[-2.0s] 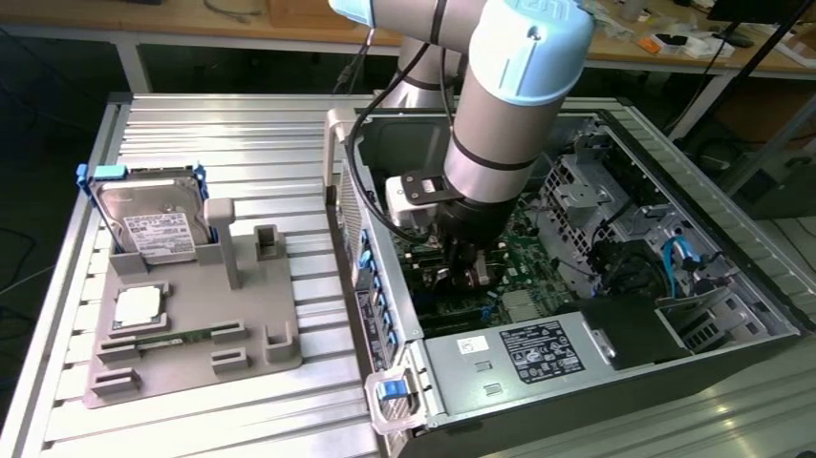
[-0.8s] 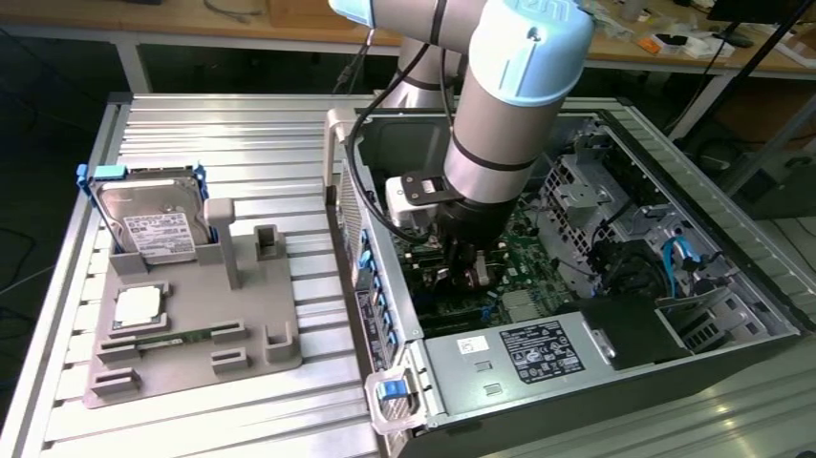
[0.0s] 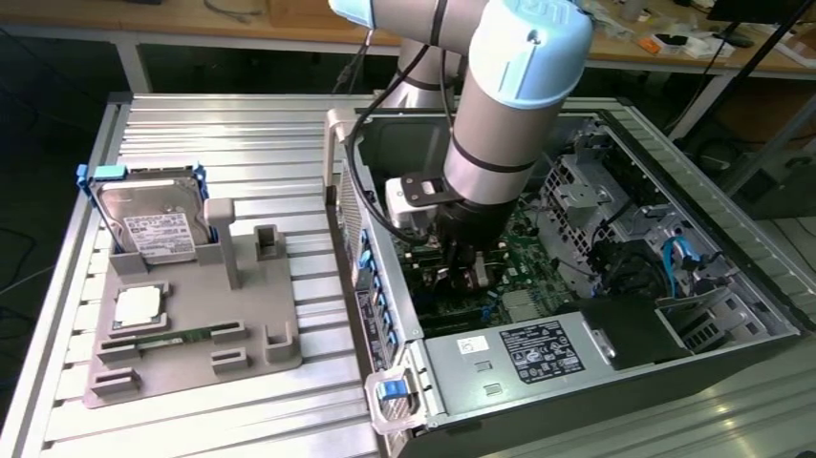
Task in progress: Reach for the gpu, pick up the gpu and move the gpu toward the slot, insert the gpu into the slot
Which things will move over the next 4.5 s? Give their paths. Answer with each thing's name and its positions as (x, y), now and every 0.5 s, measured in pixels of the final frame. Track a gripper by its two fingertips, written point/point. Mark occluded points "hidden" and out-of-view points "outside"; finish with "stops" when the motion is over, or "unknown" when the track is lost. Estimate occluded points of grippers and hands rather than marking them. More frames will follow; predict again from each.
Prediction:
gripper: (446, 270)/(452, 287) (447, 266)/(453, 283) (448, 263)/(454, 279) (449, 261)/(455, 278) (449, 259)/(456, 276) (450, 257)/(456, 274) (452, 252)/(458, 269) (453, 251)/(458, 266) (455, 258)/(456, 259) (455, 258)/(455, 259)

